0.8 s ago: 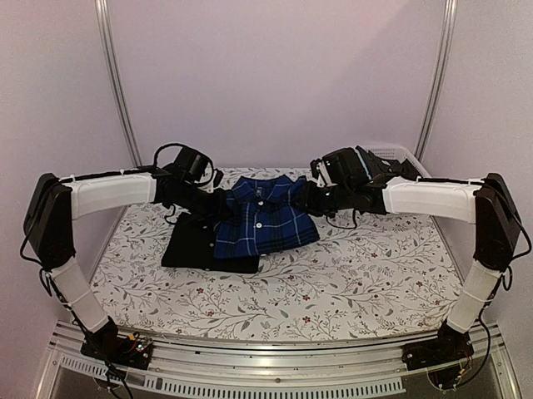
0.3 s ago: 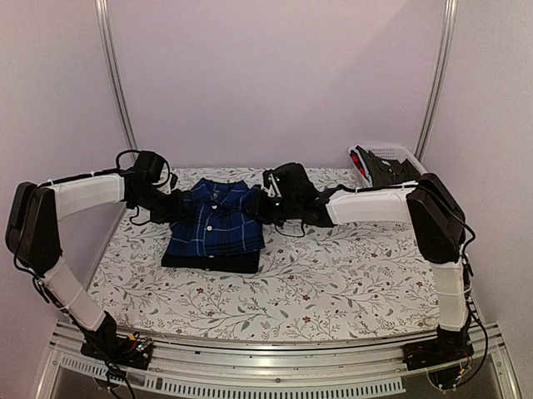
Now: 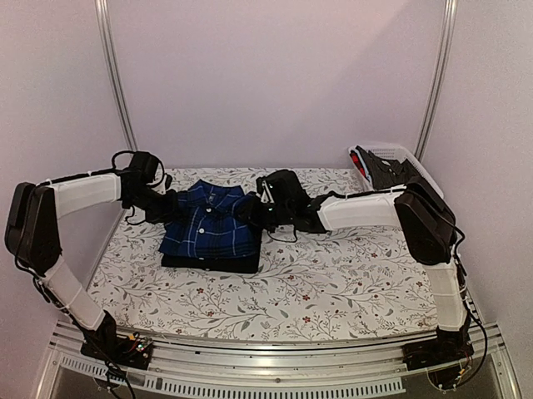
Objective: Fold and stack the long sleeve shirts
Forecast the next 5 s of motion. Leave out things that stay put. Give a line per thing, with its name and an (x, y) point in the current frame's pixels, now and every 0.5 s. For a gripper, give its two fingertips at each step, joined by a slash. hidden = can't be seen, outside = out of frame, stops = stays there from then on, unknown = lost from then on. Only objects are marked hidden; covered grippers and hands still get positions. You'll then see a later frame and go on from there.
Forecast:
blue plaid shirt: (212, 223) (212, 236) (212, 238) (212, 238) (212, 238) (212, 238) (212, 238) (212, 238) (199, 237) (165, 236) (147, 235)
folded black shirt: (213, 244) (212, 247) (212, 248) (212, 248) (212, 248) (212, 248) (212, 248) (212, 248) (199, 247) (166, 245) (148, 244)
robot's left gripper: (182, 217)/(182, 217) (178, 230)/(185, 227) (165, 212)/(181, 207) (177, 228)/(186, 224) (176, 229)/(185, 226) (219, 213)/(235, 209) (270, 237)/(292, 233) (269, 243)/(292, 240) (250, 243)/(272, 239) (208, 239)/(229, 235) (187, 238)/(208, 234)
robot's right gripper: (235, 218)/(236, 219) (240, 233)/(249, 239) (250, 217)/(258, 220) (239, 233)/(244, 234) (247, 248)/(253, 249) (270, 204)/(293, 208) (304, 197)/(333, 203) (313, 195)/(342, 201) stops

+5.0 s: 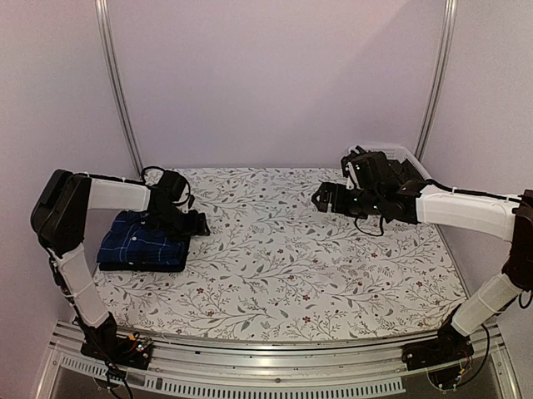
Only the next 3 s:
robot's left gripper: (187, 238)/(208, 234) (182, 241)/(203, 236) (193, 210)/(218, 206) (203, 179)/(227, 176) (202, 159)/(226, 156) stops
robot's right gripper: (313, 199)/(342, 204) (313, 199)/(342, 205) (317, 202)/(346, 207) (333, 178)/(364, 185) (348, 160)/(379, 168) (354, 156)/(385, 163) (354, 154)/(386, 162)

